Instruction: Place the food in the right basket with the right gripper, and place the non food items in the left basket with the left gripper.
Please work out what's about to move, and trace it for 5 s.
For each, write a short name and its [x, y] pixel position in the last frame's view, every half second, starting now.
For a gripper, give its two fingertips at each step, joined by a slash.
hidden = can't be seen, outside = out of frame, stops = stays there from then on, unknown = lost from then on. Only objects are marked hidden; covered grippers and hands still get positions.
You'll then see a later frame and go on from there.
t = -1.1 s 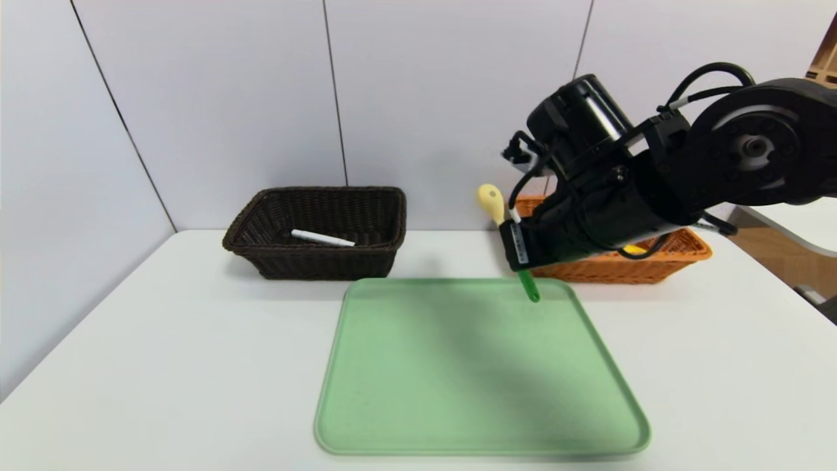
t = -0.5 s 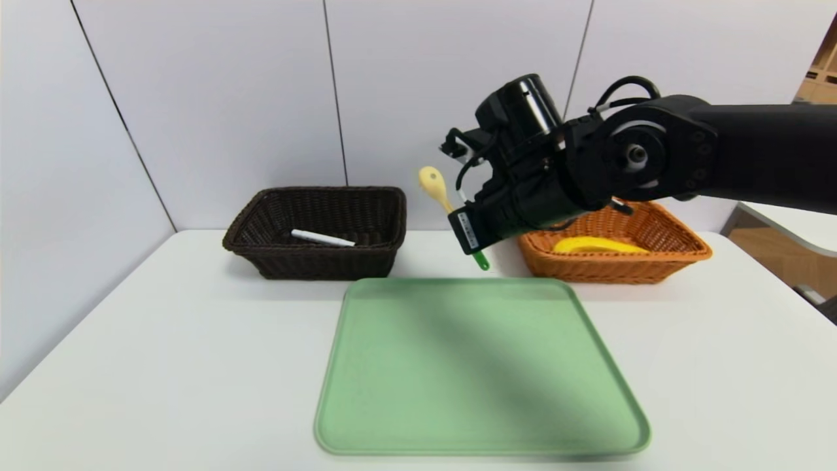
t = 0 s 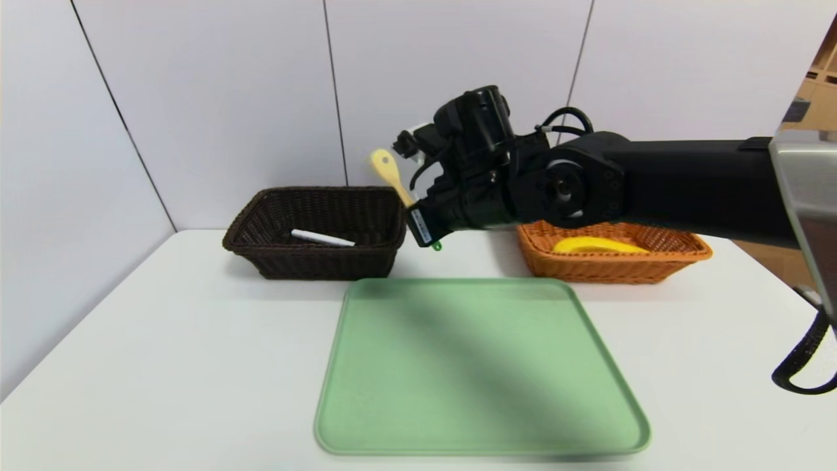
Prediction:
wooden spoon with green handle: [405, 196] [381, 171] [361, 161] [361, 177] [361, 194] [354, 213] [321, 246] stops
robot's right gripper: [414, 211]/[418, 209] [390, 190]/[394, 188] [371, 186]/[374, 184] [364, 195]/[368, 193] [363, 204]/[367, 202] [355, 213]/[376, 201] [346, 207]/[386, 185] [392, 174]/[443, 151] [565, 180]/[626, 160] [771, 245]/outside outside

